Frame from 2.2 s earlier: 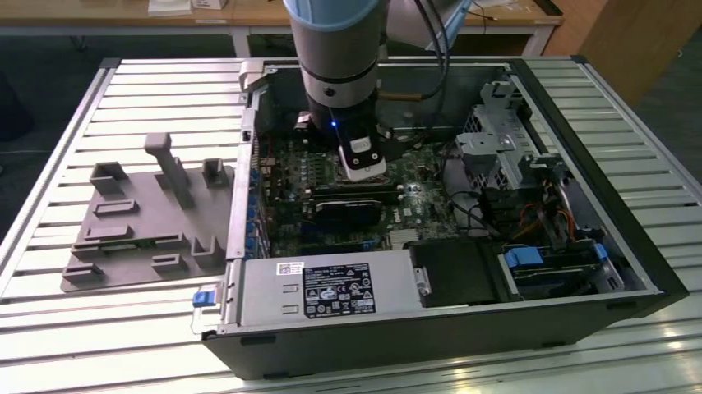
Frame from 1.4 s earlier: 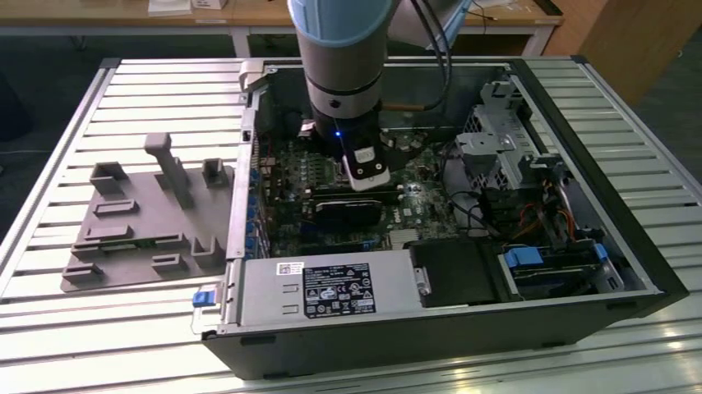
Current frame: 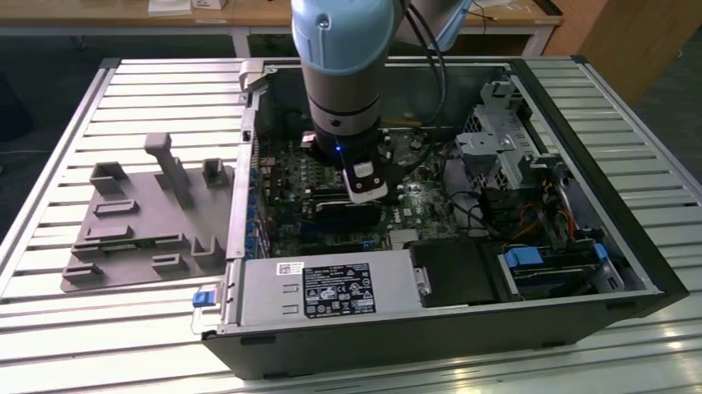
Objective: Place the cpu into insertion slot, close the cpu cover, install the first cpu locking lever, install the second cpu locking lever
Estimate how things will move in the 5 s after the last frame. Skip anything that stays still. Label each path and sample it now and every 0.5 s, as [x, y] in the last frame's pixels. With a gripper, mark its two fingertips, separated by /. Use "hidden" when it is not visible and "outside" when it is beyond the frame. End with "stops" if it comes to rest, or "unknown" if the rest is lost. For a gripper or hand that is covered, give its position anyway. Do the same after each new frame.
gripper: [347, 180]/[347, 180] [343, 180]/[343, 180] [342, 181]/[341, 181] [340, 182]/[340, 182] [337, 183]/[337, 183] stops

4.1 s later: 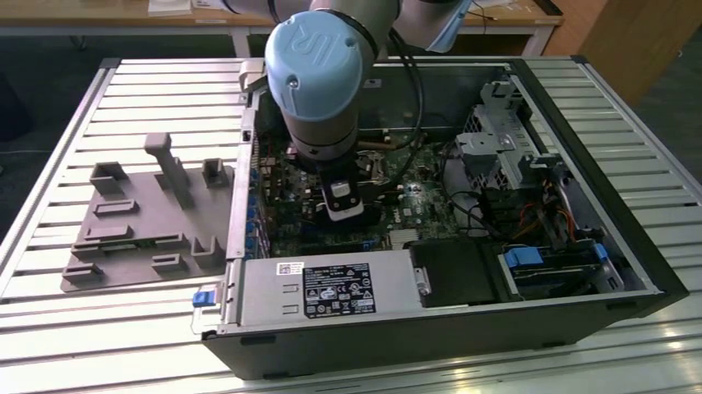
gripper: [332, 184]/[332, 183] [332, 184]/[332, 184] [332, 184]/[332, 184] [332, 184]/[332, 184] [332, 182]/[332, 182] [332, 182]/[331, 182] [332, 176]/[332, 176] [333, 171]/[333, 171] [338, 173]/[338, 173] [346, 174]/[346, 173] [354, 175]/[353, 175]

